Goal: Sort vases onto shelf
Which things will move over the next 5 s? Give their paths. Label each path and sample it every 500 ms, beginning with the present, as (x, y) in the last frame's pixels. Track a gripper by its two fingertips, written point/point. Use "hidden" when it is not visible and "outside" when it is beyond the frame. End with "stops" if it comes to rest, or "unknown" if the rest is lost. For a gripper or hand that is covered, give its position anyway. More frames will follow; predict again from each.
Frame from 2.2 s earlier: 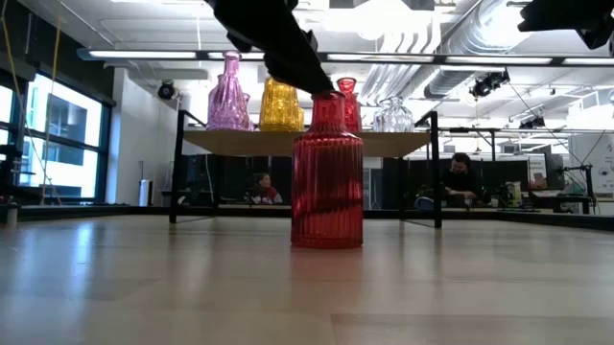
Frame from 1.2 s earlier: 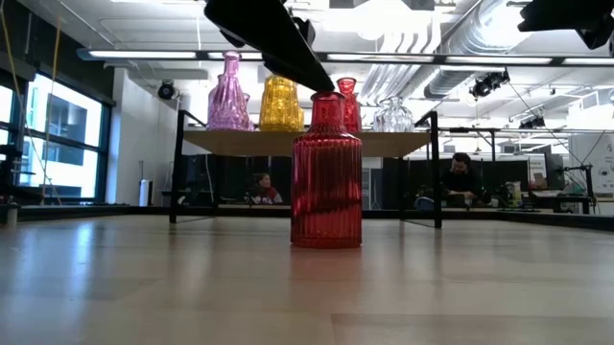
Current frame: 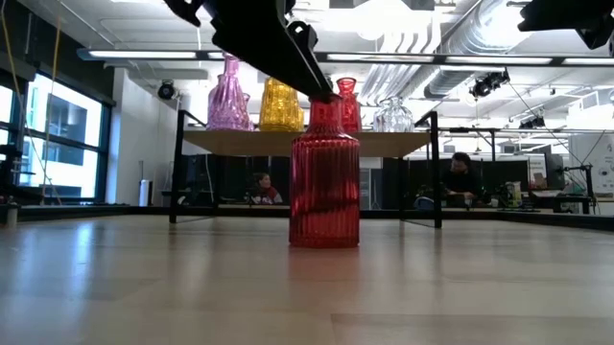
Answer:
red ribbed glass vase: (324, 171) (323, 171) (323, 171) (321, 171) (331, 152) (340, 134) (346, 109) (345, 81) (342, 76) (342, 87) (342, 97)
robot's left gripper: (333, 103)/(320, 96) (331, 104)/(325, 103) (329, 104)/(328, 104) (329, 100)/(329, 100) (335, 83)/(335, 83) (338, 86)/(338, 86) (347, 49)/(347, 49) (342, 28)/(342, 28) (338, 40)/(338, 40) (338, 49)/(338, 49) (342, 58)/(342, 58)

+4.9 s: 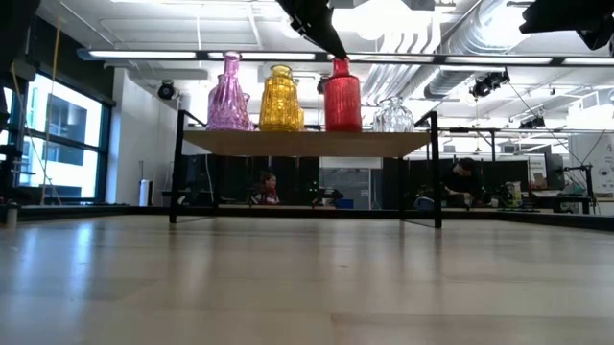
robot's left gripper: (341, 57)/(341, 57) (338, 60)/(339, 60) (340, 58)/(341, 58) (341, 54)/(343, 54) (322, 55)/(323, 56) (317, 65)/(318, 66) (324, 73)/(325, 74) (331, 70)/(332, 71) (326, 71)/(327, 71) (298, 45)/(299, 46) (240, 4)/(239, 1)

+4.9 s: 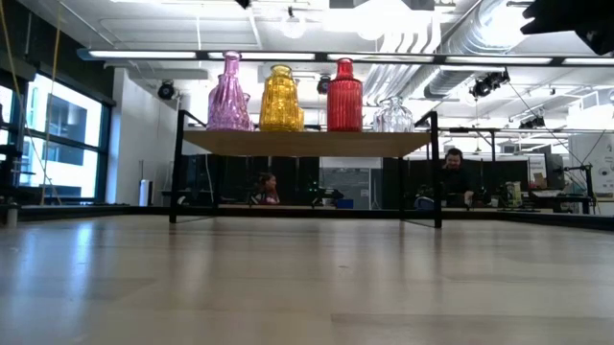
robot's left gripper: (253, 10)/(253, 9) outside outside outside outside outside outside outside outside outside outside

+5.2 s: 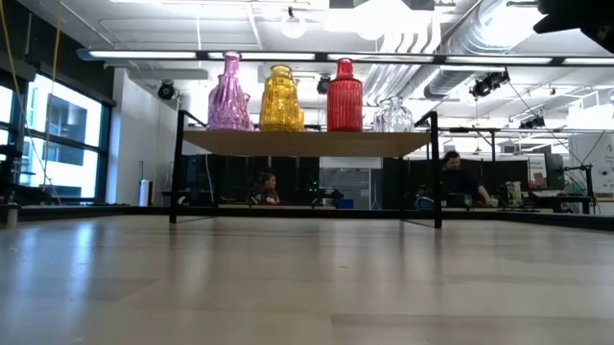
clear tapered glass vase: hidden (12, 184) (183, 96) (269, 80) (318, 60) (350, 45) (367, 40) (372, 38) (371, 39) (371, 39) (379, 33)
robot's left gripper: outside outside (160, 25)/(158, 24) (253, 21)/(252, 20) (296, 9)/(295, 9) outside outside outside outside outside outside
robot's right gripper: (540, 14)/(537, 27) (545, 1)/(534, 32) outside/(491, 26) outside/(418, 18) (356, 9)/(355, 33) outside/(331, 22) outside/(330, 15) outside/(332, 8) outside/(332, 10) (333, 0)/(332, 11) outside

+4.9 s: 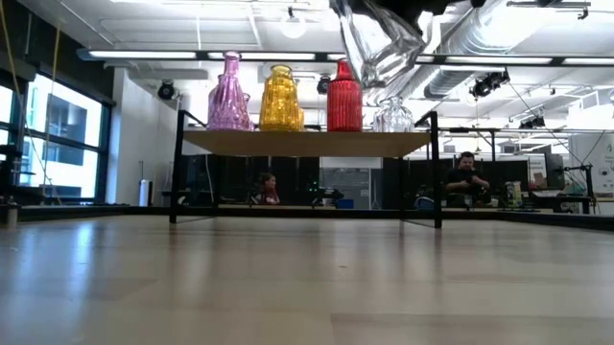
clear tapered glass vase: (377, 34) (387, 31) (406, 58) (417, 71) (412, 76) (409, 77) (406, 89) (406, 94) stops
robot's right gripper: outside/(337, 1) outside (377, 26)/(380, 30) (408, 44)/(409, 48) (395, 40)/(397, 44) (407, 45)/(408, 48) (398, 63)/(400, 66) (397, 72)/(400, 75) (397, 77)/(400, 80) stops

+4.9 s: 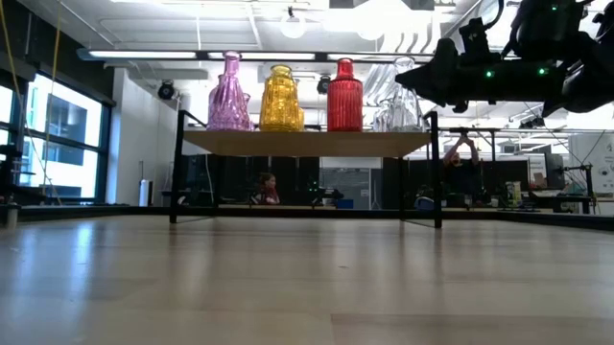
robot's left gripper: outside outside outside outside outside outside outside outside outside (219, 12)/(228, 7) (232, 26)/(242, 21)
robot's right gripper: (396, 77)/(401, 83) (398, 73)/(405, 79) (400, 61)/(405, 69) (409, 47)/(415, 56) outside/(435, 8) (472, 25)/(464, 43) (470, 79)/(464, 92) (468, 97)/(464, 108) stops

